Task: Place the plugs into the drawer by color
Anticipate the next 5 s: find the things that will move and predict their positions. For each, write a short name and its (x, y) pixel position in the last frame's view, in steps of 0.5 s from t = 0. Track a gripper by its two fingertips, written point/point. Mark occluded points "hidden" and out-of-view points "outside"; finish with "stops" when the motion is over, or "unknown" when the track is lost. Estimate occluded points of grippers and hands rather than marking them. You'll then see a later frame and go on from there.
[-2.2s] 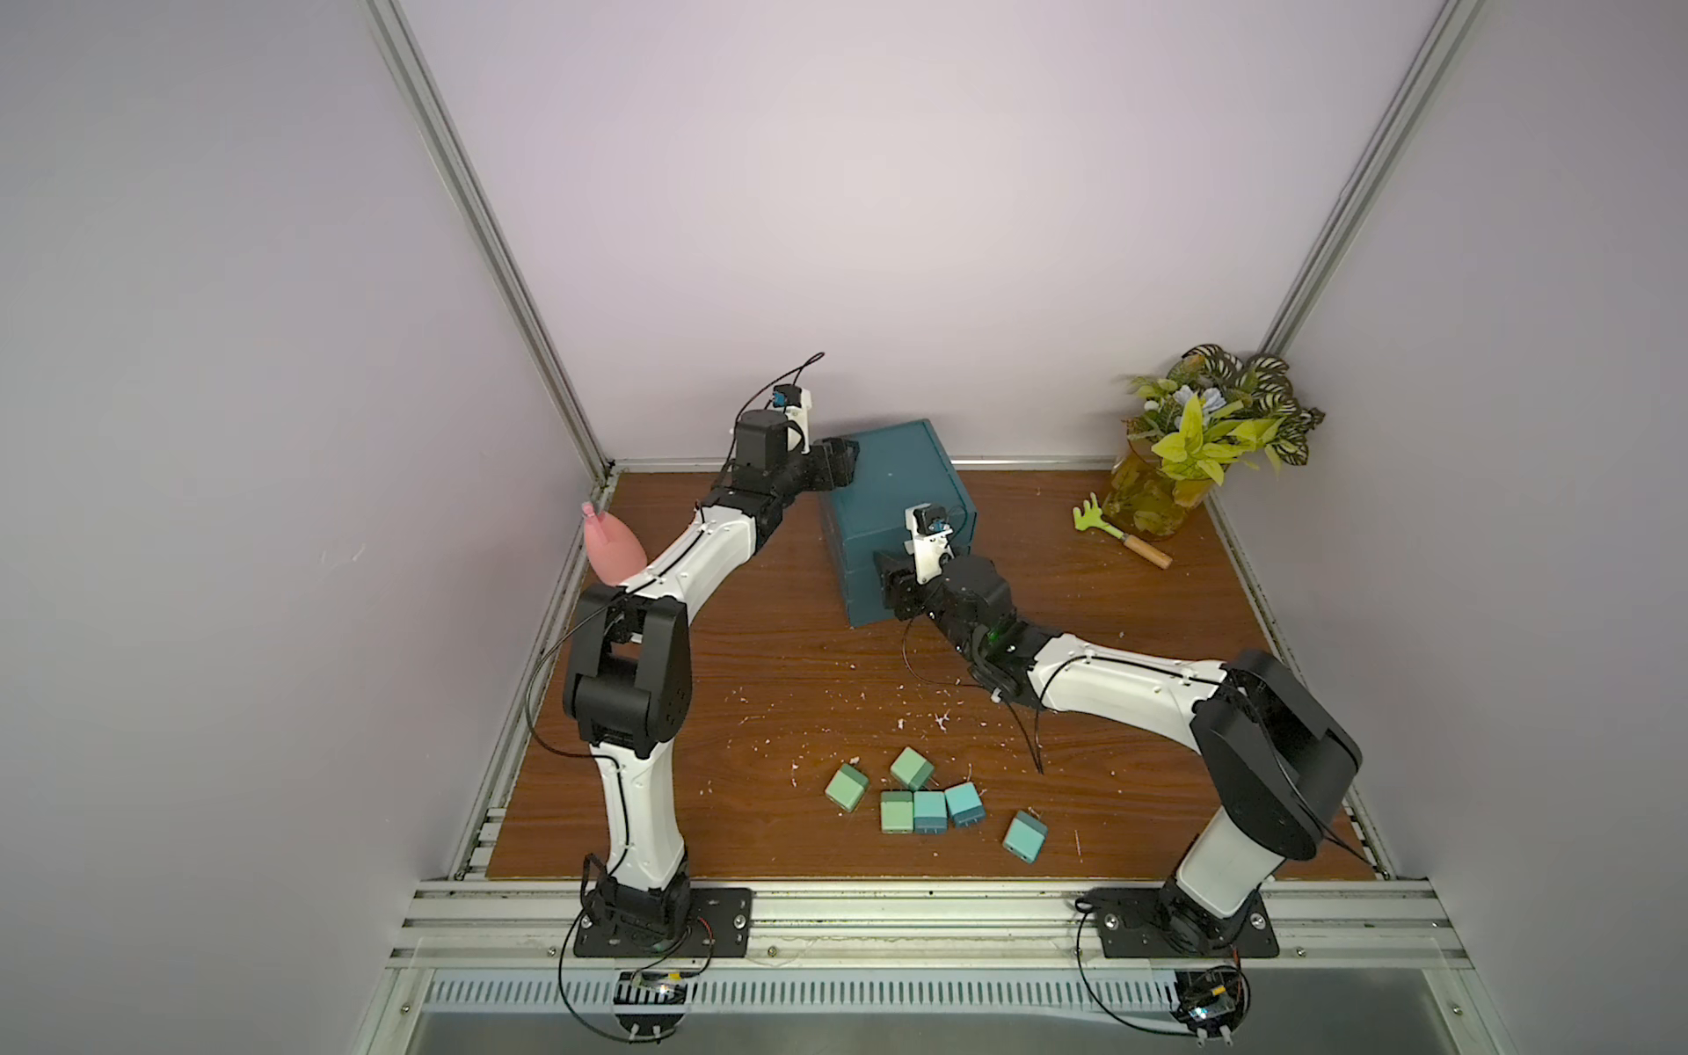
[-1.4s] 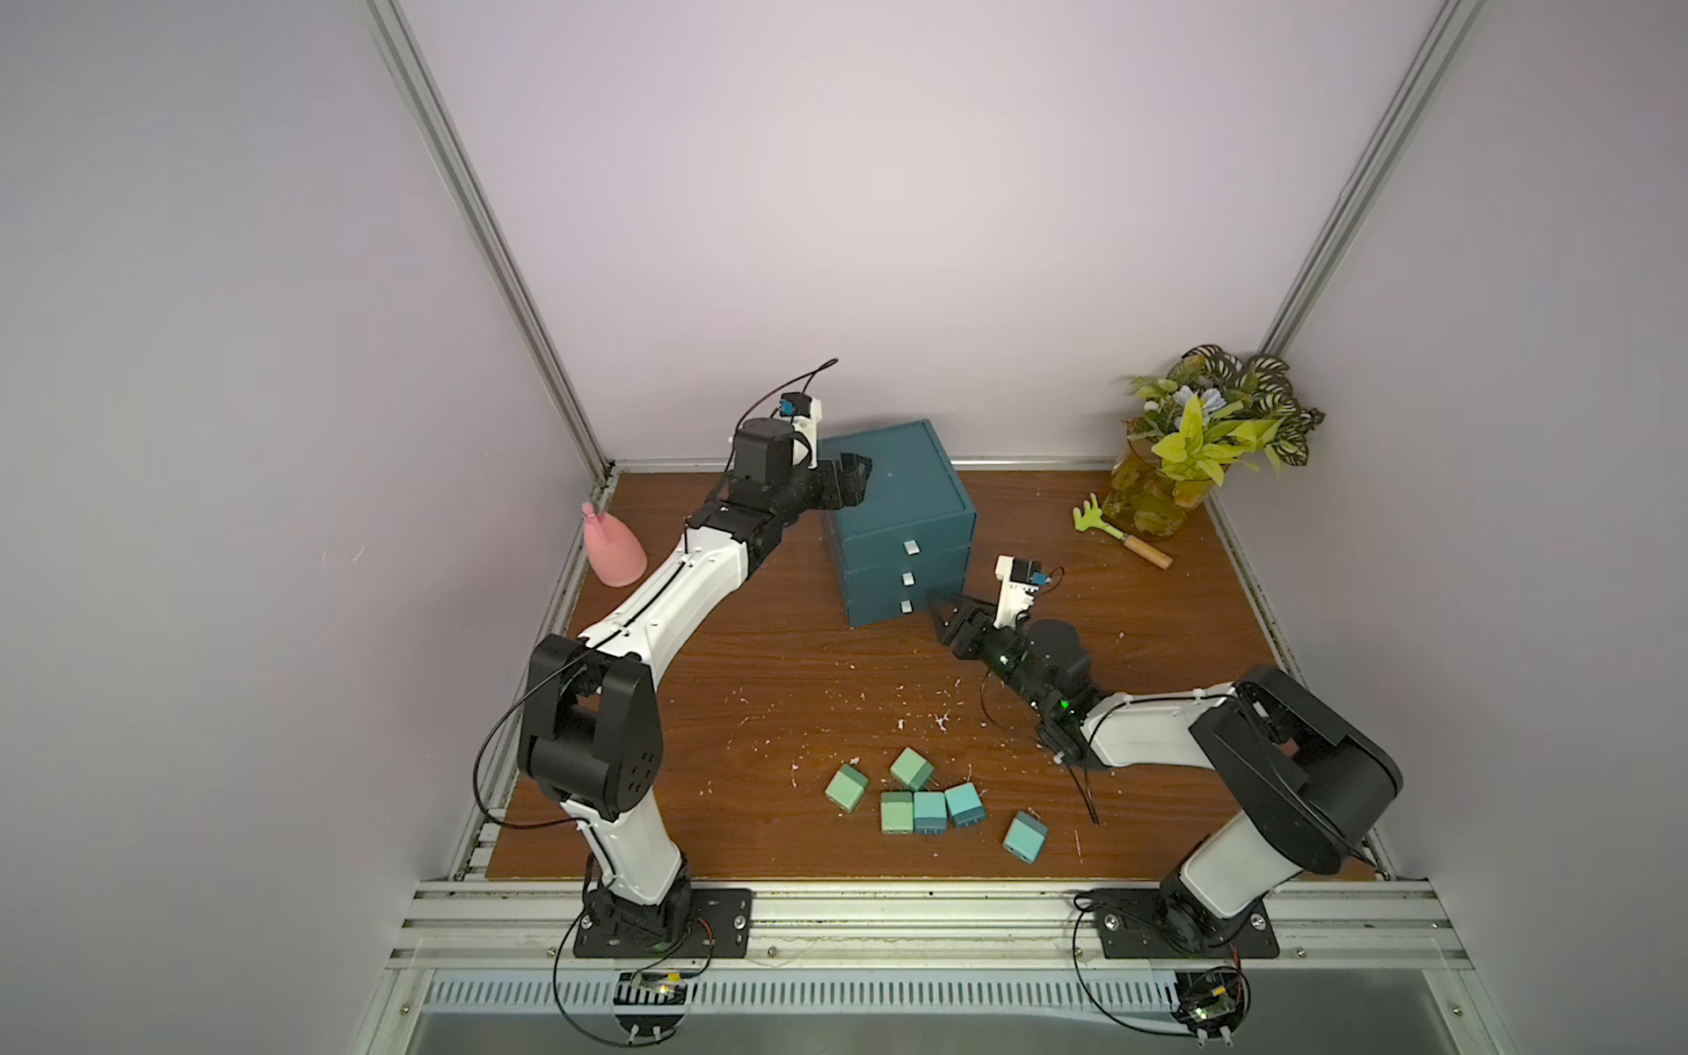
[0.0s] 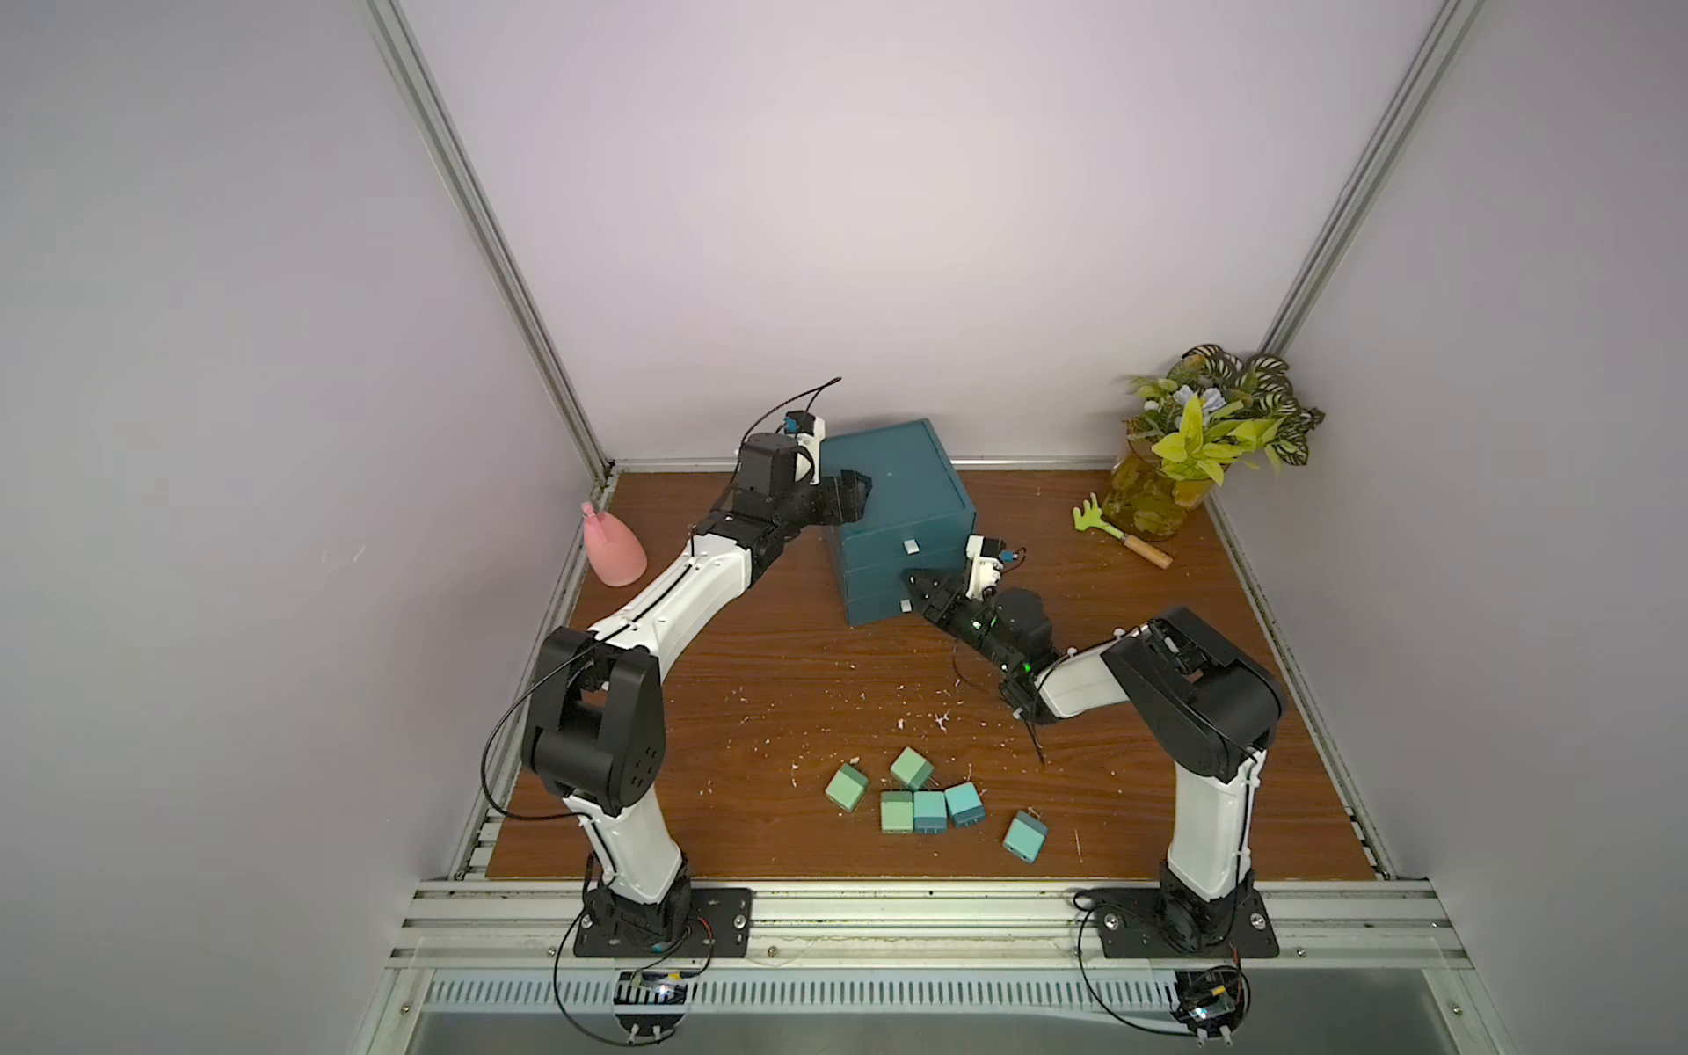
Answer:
teal middle drawer: (905, 570) (911, 582) (917, 594) stops
right gripper: (905, 580)/(913, 572) (916, 604)/(924, 596) (927, 627)/(935, 619) (935, 643)/(943, 633) (938, 693)/(952, 681) (924, 752)/(945, 733) (902, 782)/(926, 757) (898, 759)/(920, 735) (888, 704)/(907, 679) (877, 650)/(894, 624) (871, 628)/(887, 601)

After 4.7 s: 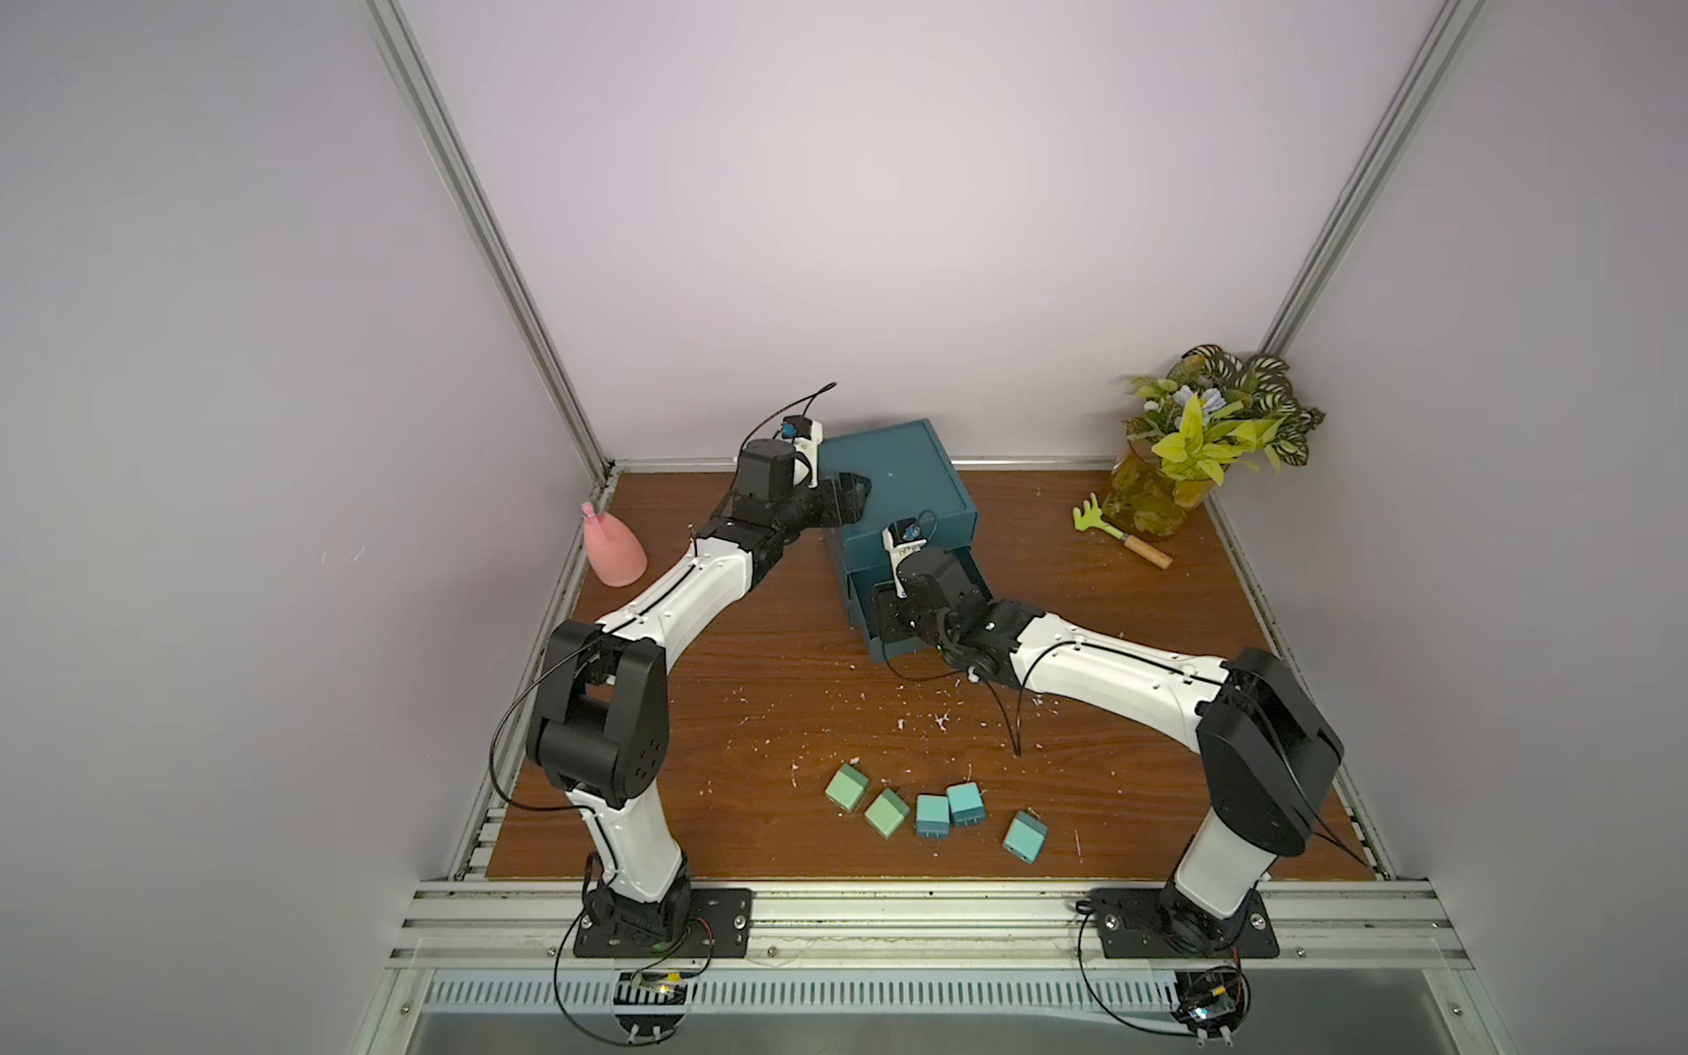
green plug: (847, 786) (847, 786) (847, 786) (847, 786) (847, 786) (841, 781) (841, 765) (836, 704) hidden hidden hidden
right gripper: (873, 628)/(889, 601) (870, 628)/(886, 601) (865, 633)/(881, 601) (878, 781)/(894, 757) (854, 810)/(865, 781) (834, 797)/(852, 768) (834, 781)/(852, 752) (828, 720)/(847, 691) (915, 615)/(931, 588) stops

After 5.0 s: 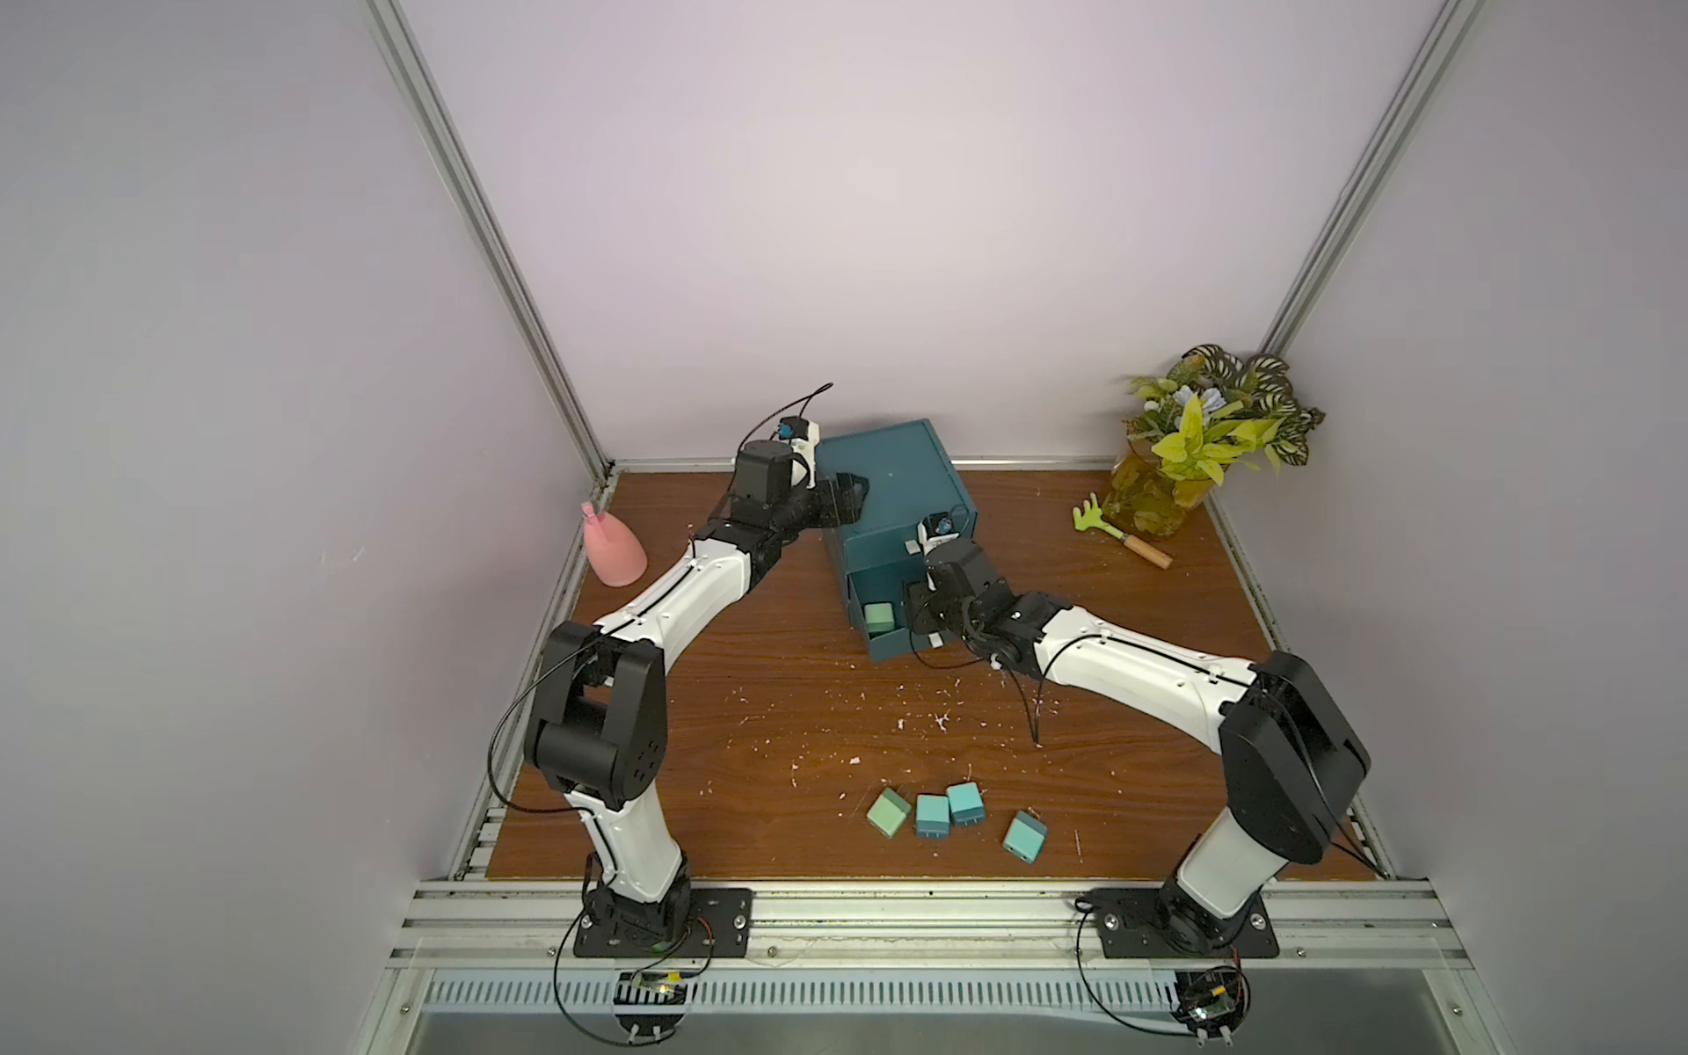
right gripper: (910, 617)/(928, 591) (915, 686)/(931, 659) (898, 786)/(912, 757) (885, 824)/(898, 795) (873, 817)/(890, 788) (870, 817)/(889, 786) (872, 820)/(891, 788) (870, 790)/(888, 760) (870, 772)/(888, 744) (871, 805)/(889, 777) (875, 805)/(891, 779)

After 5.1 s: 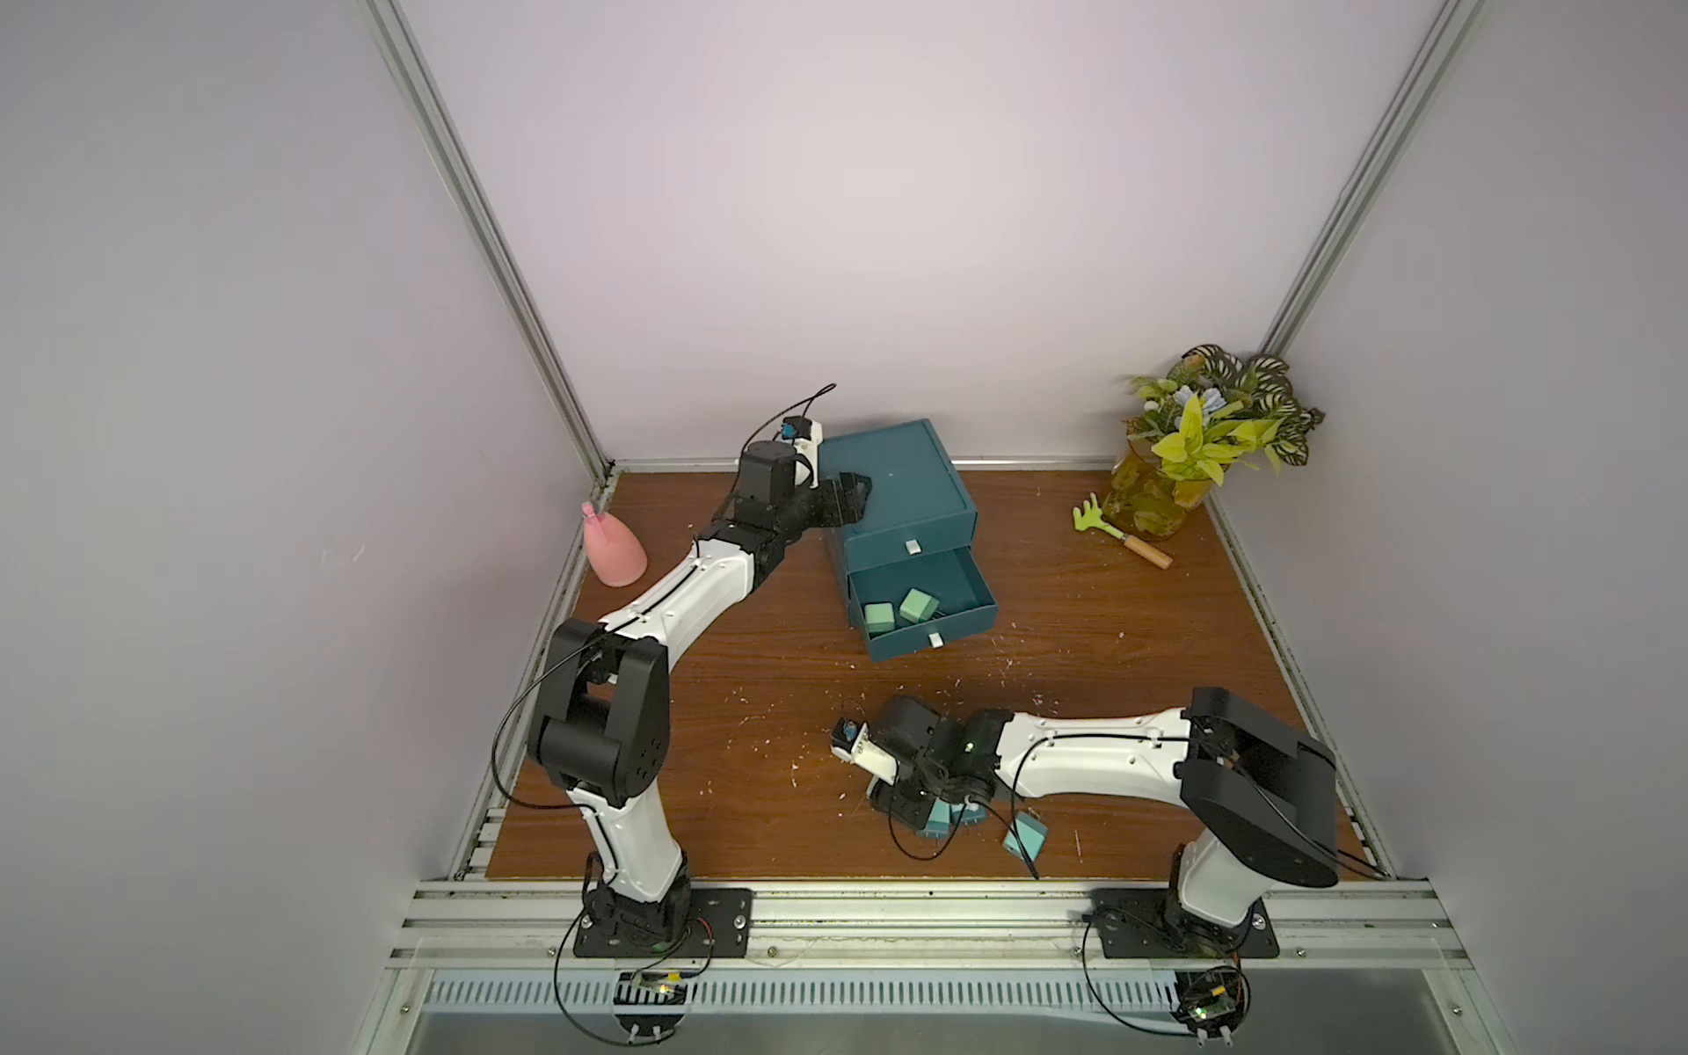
green plug: (878, 617) (878, 617) (878, 617) (878, 617) (878, 617) (878, 617) (878, 617) (878, 617) (875, 606) (870, 590) (865, 572)
green plug: (918, 604) (918, 604) (918, 604) (918, 604) (918, 604) (918, 604) (918, 604) (918, 604) (912, 595) (904, 579) (897, 564)
green plug: (883, 791) (881, 752) hidden hidden hidden (955, 593) (955, 593) (955, 593) (949, 584) (944, 569) (936, 557)
right gripper: (876, 804)/(891, 778) (883, 733)/(899, 707) (920, 630)/(939, 604) (932, 615)/(952, 591) (943, 605)/(967, 582) (961, 629)/(976, 607) (940, 660)/(951, 646) (925, 659)/(936, 650) (917, 645)/(928, 637) (907, 629)/(917, 621) (896, 611)/(907, 603)

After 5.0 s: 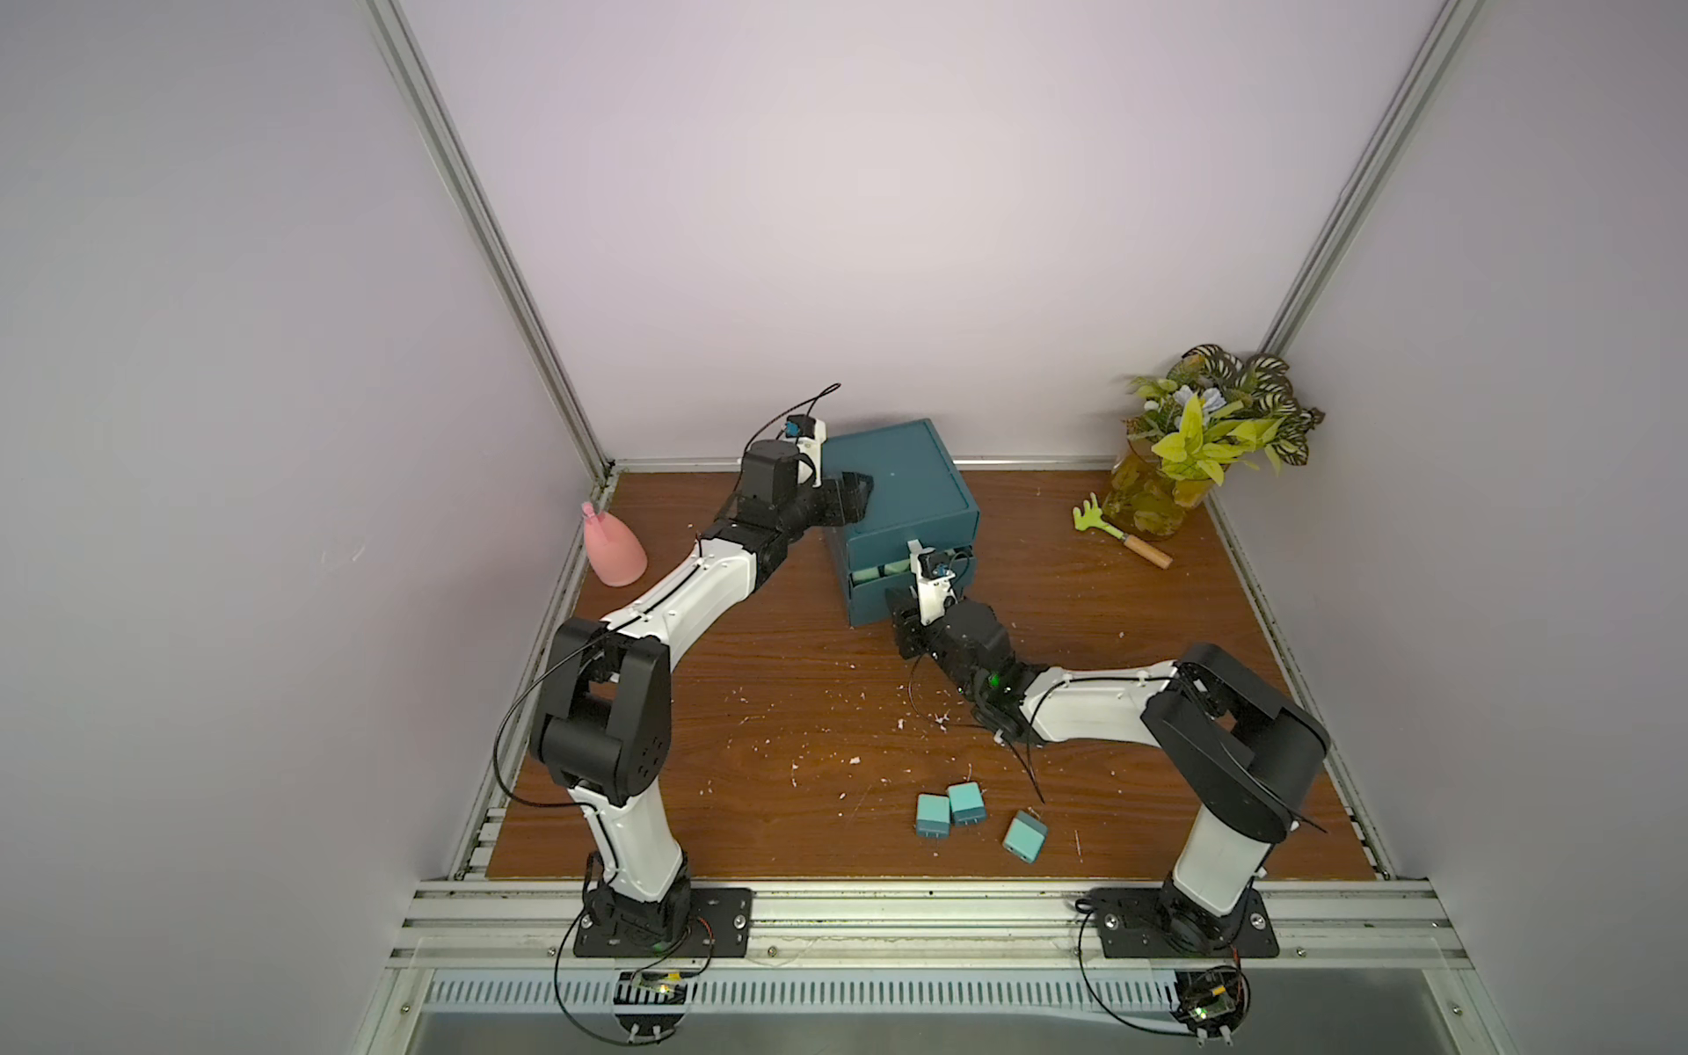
right gripper: (897, 612)/(907, 604) (888, 597)/(899, 587) (886, 591)/(897, 581) (904, 576)/(916, 564) (908, 565)/(921, 552) (934, 605)/(943, 593) (930, 618)/(939, 607) (910, 609)/(920, 599) (905, 605)/(914, 596) (910, 612)/(918, 605) (920, 630)/(928, 623)

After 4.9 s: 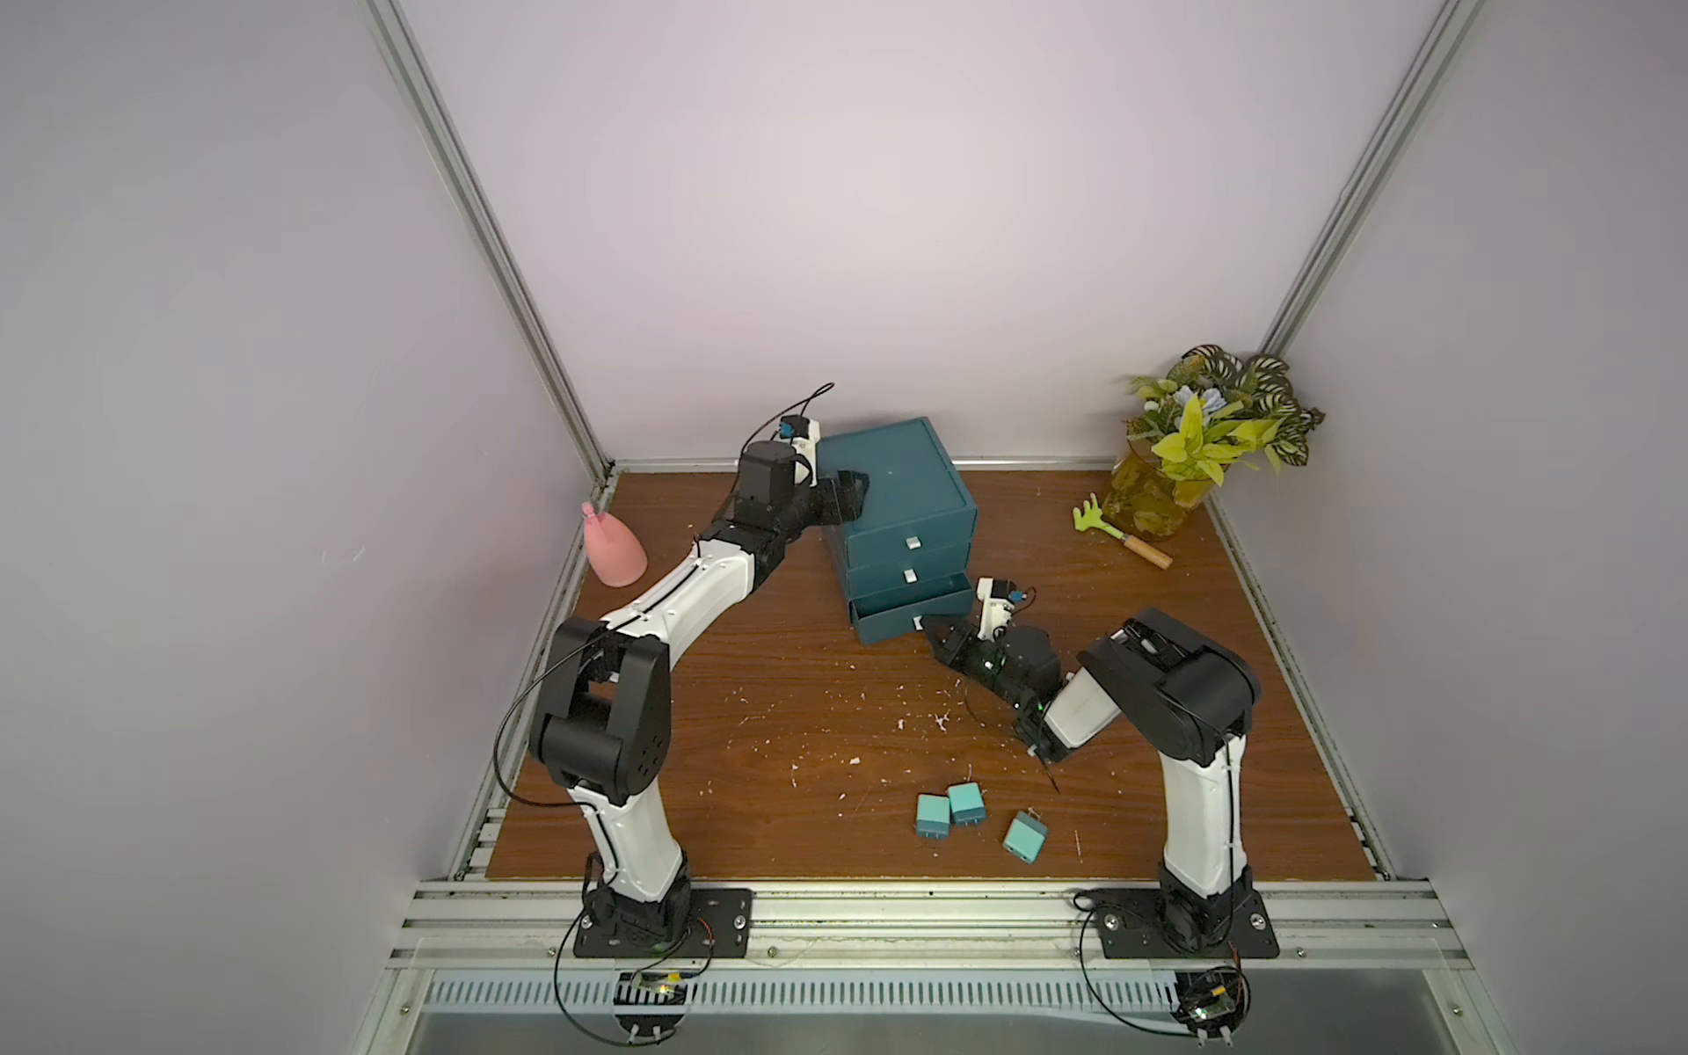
right gripper: (918, 625)/(926, 617) (929, 652)/(937, 644) (936, 674)/(946, 662) (952, 700)/(964, 684) (952, 768)/(971, 750) (950, 800)/(979, 787) (955, 810)/(987, 798) (957, 812)/(989, 799) (960, 795)/(992, 782) (904, 674)/(935, 661) (862, 651)/(894, 638)

